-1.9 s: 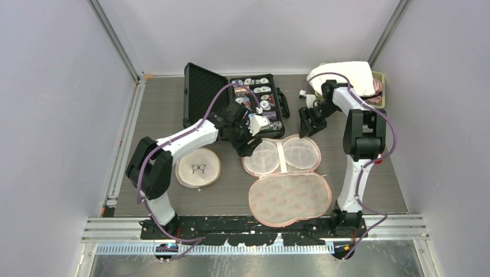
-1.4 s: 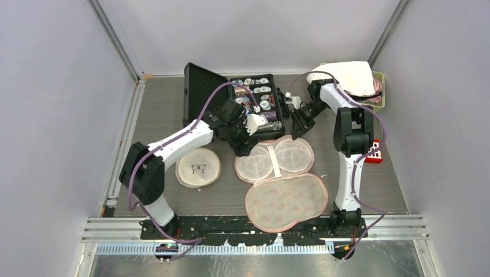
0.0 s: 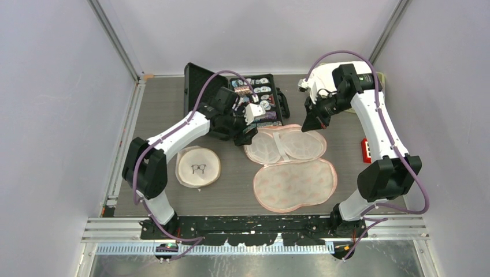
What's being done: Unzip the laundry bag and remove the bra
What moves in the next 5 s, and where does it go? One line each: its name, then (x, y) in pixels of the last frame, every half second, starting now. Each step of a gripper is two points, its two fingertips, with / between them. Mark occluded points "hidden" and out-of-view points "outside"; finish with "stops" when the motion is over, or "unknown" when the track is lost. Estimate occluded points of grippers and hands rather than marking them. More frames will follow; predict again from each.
pink floral mesh laundry bag: (291, 168) (291, 165) (292, 163) (290, 160) (291, 164) (291, 165) (297, 162) (304, 158) (311, 154) (324, 140) (328, 137)
robot's left gripper: (247, 126)/(252, 143) (249, 123)/(253, 138) (254, 133)/(254, 133) (259, 133)/(260, 134) (269, 171)/(269, 172) (271, 177)/(272, 185) (251, 132)/(259, 151) (230, 122)/(242, 140) (213, 127)/(226, 143) (193, 158)/(198, 179) (187, 169)/(187, 189)
robot's right gripper: (302, 129)/(302, 129) (303, 130)/(303, 130) (303, 127)/(303, 127) (315, 125)/(315, 125) (320, 160)/(322, 156) (319, 171)/(325, 160) (298, 166)/(309, 155) (290, 173)/(299, 160) (307, 159)/(316, 149) (321, 145)/(331, 136) (321, 139)/(332, 131)

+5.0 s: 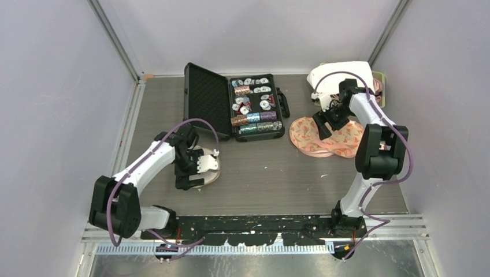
round white mesh laundry bag: (198, 167) (213, 166) (244, 167) (253, 165) (251, 165) (250, 165) (248, 163) (247, 170) (248, 177) (250, 181) (254, 181)
robot's left gripper: (187, 169)/(187, 189) (207, 171)/(203, 187) (240, 175)/(238, 189) (241, 160)/(242, 183) (220, 155)/(228, 177) (211, 156)/(222, 177) (212, 157)/(222, 179) (224, 156)/(226, 177) (238, 159)/(238, 174) (241, 165)/(241, 166) (245, 162)/(245, 163)
robot's right gripper: (321, 139)/(332, 130) (319, 134)/(331, 125) (318, 144)/(330, 134) (304, 161)/(314, 147) (282, 184)/(281, 164) (273, 183)/(267, 167) (264, 166)/(264, 166) (263, 164)/(263, 164) (262, 165)/(262, 165) (261, 172)/(262, 153) (255, 171)/(256, 153)

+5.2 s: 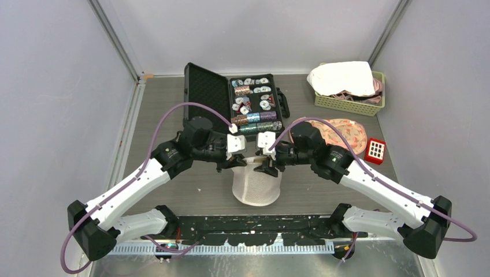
robot's left gripper: (247, 162)/(247, 163) (243, 152)/(244, 157) (239, 149)/(241, 155) (241, 147)/(244, 153) (245, 149)/(248, 154) (249, 152)/(251, 157) (244, 149)/(246, 156) (240, 143)/(243, 150) (245, 144)/(248, 149) (248, 148)/(249, 153) (248, 153)/(248, 155)
robot's right gripper: (254, 169)/(255, 155) (252, 162)/(253, 161) (252, 163)/(252, 162) (252, 163)/(252, 162) (252, 162)/(252, 161) (250, 161)/(251, 160) stops

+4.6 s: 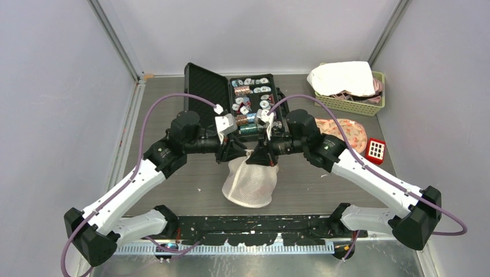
round white mesh laundry bag: (250, 180) (249, 179) (249, 177) (250, 175) (249, 174) (249, 176) (248, 177) (247, 178) (246, 170) (247, 171) (250, 177)
robot's left gripper: (248, 150)/(249, 154) (247, 153)/(247, 155) (240, 155)/(240, 164) (239, 146)/(241, 158) (243, 145)/(243, 152) (242, 146)/(243, 154) (243, 149)/(243, 150) (243, 149)/(243, 152) (242, 151)/(242, 152) (245, 156)/(245, 157) (249, 158)/(249, 159)
robot's right gripper: (247, 160)/(247, 159) (247, 161)/(247, 160) (248, 156)/(248, 156) (247, 156)/(247, 155) (246, 155)/(246, 155) (245, 157)/(246, 156) (245, 158)/(245, 157) (244, 158)/(244, 157) (251, 151)/(254, 143) (257, 147)/(260, 142) (256, 152)/(259, 149)

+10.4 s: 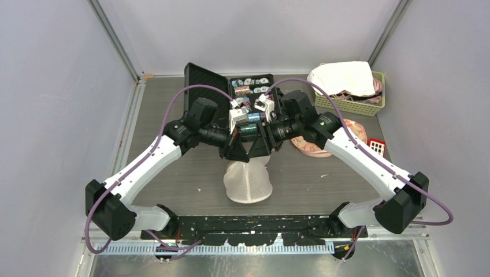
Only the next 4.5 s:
robot's left gripper: (250, 159)/(250, 159) (250, 162)/(250, 162) (248, 160)/(248, 161) (246, 156)/(246, 157) (247, 158)/(247, 159) (248, 155)/(248, 158) (237, 146)/(238, 155) (242, 145)/(243, 156) (245, 151)/(245, 156) (248, 157)/(248, 158)
robot's right gripper: (248, 156)/(252, 153) (250, 158)/(251, 156) (253, 155)/(253, 155) (260, 152)/(260, 152) (257, 159)/(261, 146) (253, 157)/(253, 157) (253, 159)/(253, 159) stops

